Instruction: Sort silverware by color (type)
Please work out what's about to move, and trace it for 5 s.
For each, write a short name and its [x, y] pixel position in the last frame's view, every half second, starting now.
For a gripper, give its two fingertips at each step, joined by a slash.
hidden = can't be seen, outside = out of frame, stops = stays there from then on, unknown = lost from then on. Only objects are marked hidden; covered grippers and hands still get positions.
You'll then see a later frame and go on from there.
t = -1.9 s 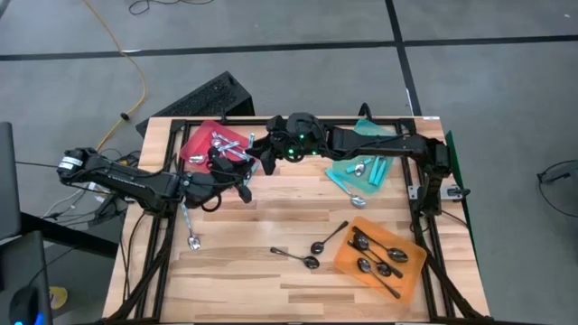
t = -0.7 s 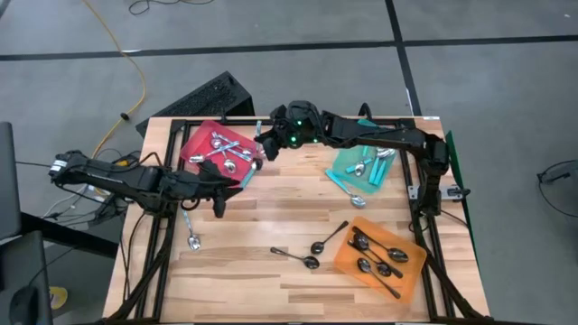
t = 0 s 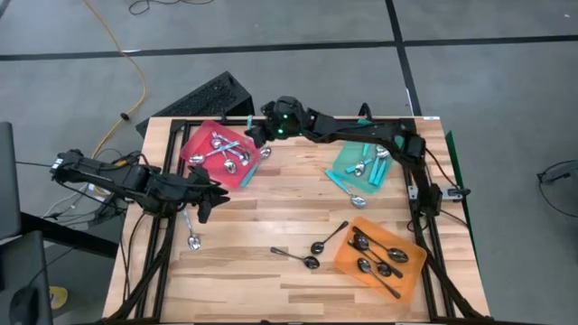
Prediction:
spoon with pale blue patterned handle: [247, 140] [242, 145] [237, 151] [235, 154] [234, 156] [236, 156] [238, 158] [238, 160] [238, 163] stops
robot's right gripper: [245, 130]/[246, 130] [225, 140]/[225, 139] [233, 142]/[234, 142] [234, 148]/[235, 147] [233, 150]/[234, 149] [235, 149]/[237, 148] [235, 150]/[238, 148] [236, 151]/[238, 148] [236, 154]/[239, 147] [240, 152]/[244, 145] [266, 120]/[269, 111]

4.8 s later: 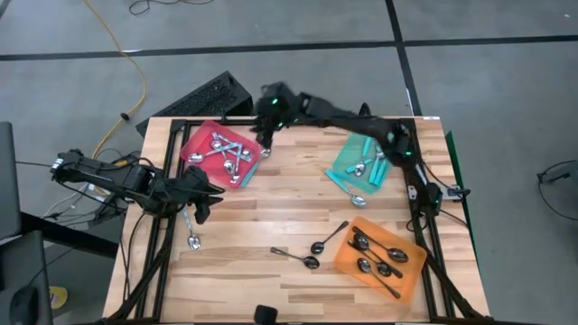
robot's left gripper: [220, 193]/[222, 198] [240, 188]/[244, 194] [260, 187]/[264, 191] [265, 175]/[269, 180] [256, 171]/[261, 176] [248, 172]/[253, 176] [258, 184]/[261, 188] [263, 196]/[265, 198] [277, 196]/[279, 198] [272, 181]/[272, 182] [261, 179]/[260, 181]
robot's right gripper: [249, 132]/[252, 124] [303, 116]/[306, 106] [327, 125]/[331, 116] [326, 130]/[330, 121] [326, 131]/[330, 121] [326, 131]/[330, 121] [326, 131]/[329, 121] [326, 132]/[329, 122] [329, 134]/[332, 123] [316, 139]/[318, 127] [285, 165]/[285, 152]

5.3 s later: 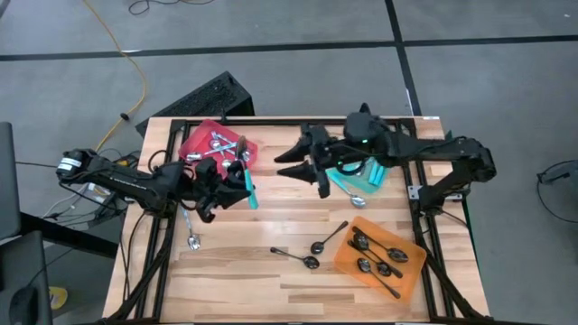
spoon with teal handle: [247, 173] [238, 176] [245, 177] [252, 175] [255, 168] [257, 158] [281, 130] [314, 104] [354, 107] [368, 124] [368, 150]
robot's left gripper: [253, 188]/[251, 190] [244, 194]/[242, 196] [248, 195]/[246, 197] [258, 191]/[256, 193] [257, 191]/[255, 193] [264, 187]/[258, 194] [257, 185]/[251, 194] [251, 174]/[251, 181] [246, 172]/[248, 178] stops
robot's right gripper: [278, 172]/[276, 160] [256, 186]/[250, 174] [253, 184]/[247, 172] [253, 187]/[247, 175] [251, 185]/[250, 182] [251, 174]/[250, 171] [270, 139]/[269, 136] [308, 112]/[310, 110] [349, 112]/[352, 110] [369, 135]/[371, 136] [369, 155]/[372, 156]

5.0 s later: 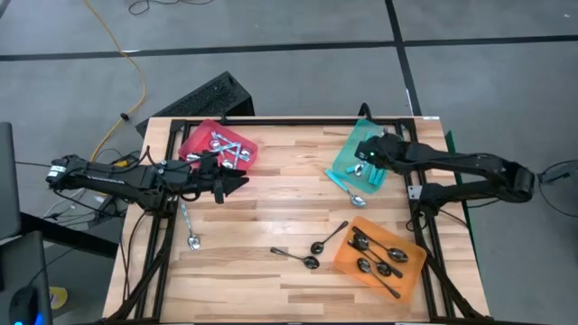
spoon with teal handle: [368, 150] [369, 159] stops
robot's left gripper: [246, 173]/[248, 178] [245, 175]/[248, 180] [245, 174]/[248, 180] [245, 175]/[248, 180] [244, 176]/[248, 181] [247, 191]/[247, 200] [258, 214]/[256, 226] [275, 232]/[272, 245] [287, 239]/[284, 251] [283, 240]/[281, 253] [280, 242]/[279, 255]
robot's right gripper: [369, 155]/[372, 156] [368, 160]/[372, 161] [368, 162]/[371, 163] [366, 164]/[370, 165] [363, 160]/[371, 163] [354, 138]/[361, 138] [350, 146]/[355, 144] [341, 163]/[346, 159] [335, 210]/[334, 201] [324, 231]/[320, 223] [332, 240]/[326, 233]

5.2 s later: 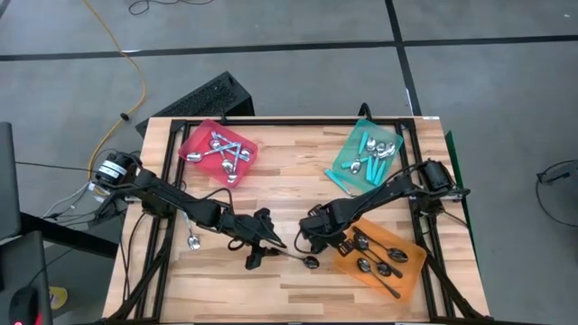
black spoon: [328, 238] [328, 238] [326, 236] [319, 224] [311, 209] [307, 200] [308, 200] [308, 200] [307, 200] [307, 201] [308, 191]
robot's left gripper: [280, 242]/[279, 254] [280, 241]/[279, 253] [280, 241]/[279, 253] [279, 241]/[278, 253] [273, 236]/[272, 249] [265, 232]/[264, 245] [262, 234]/[261, 247] stops
robot's right gripper: [331, 241]/[325, 233] [329, 238]/[328, 236] [329, 237]/[329, 237] [322, 225]/[322, 225] [311, 208]/[311, 208] [304, 200]/[303, 196] [307, 205]/[305, 195] [306, 203]/[305, 195] [306, 208]/[304, 200] [306, 205]/[306, 205] [304, 198]/[304, 197]

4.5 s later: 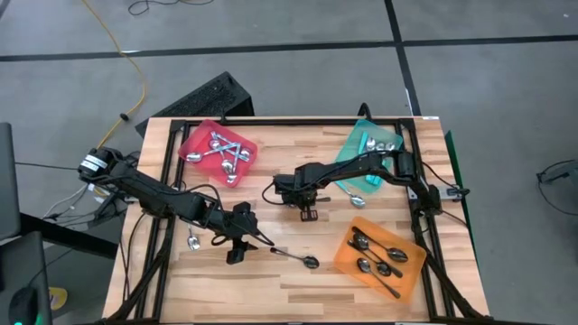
black spoon: [307, 201] [308, 191] [314, 176] [332, 164] [351, 163] [369, 167] [385, 188] [390, 207] [390, 224] [388, 242] [387, 259]
robot's left gripper: [259, 236]/[257, 248] [259, 237]/[257, 249] [259, 237]/[257, 249] [258, 233]/[257, 246] [259, 229]/[258, 242] [259, 228]/[257, 241] [263, 224]/[261, 236] [263, 222]/[262, 235] stops
robot's right gripper: [306, 205]/[306, 205] [304, 198]/[304, 197] [307, 176]/[308, 176] [327, 162]/[327, 162] [347, 161]/[347, 161] [363, 163]/[363, 163] [380, 183]/[380, 183] [383, 199]/[383, 199] [384, 215]/[385, 215] [384, 236]/[384, 236] [382, 242]/[383, 242]

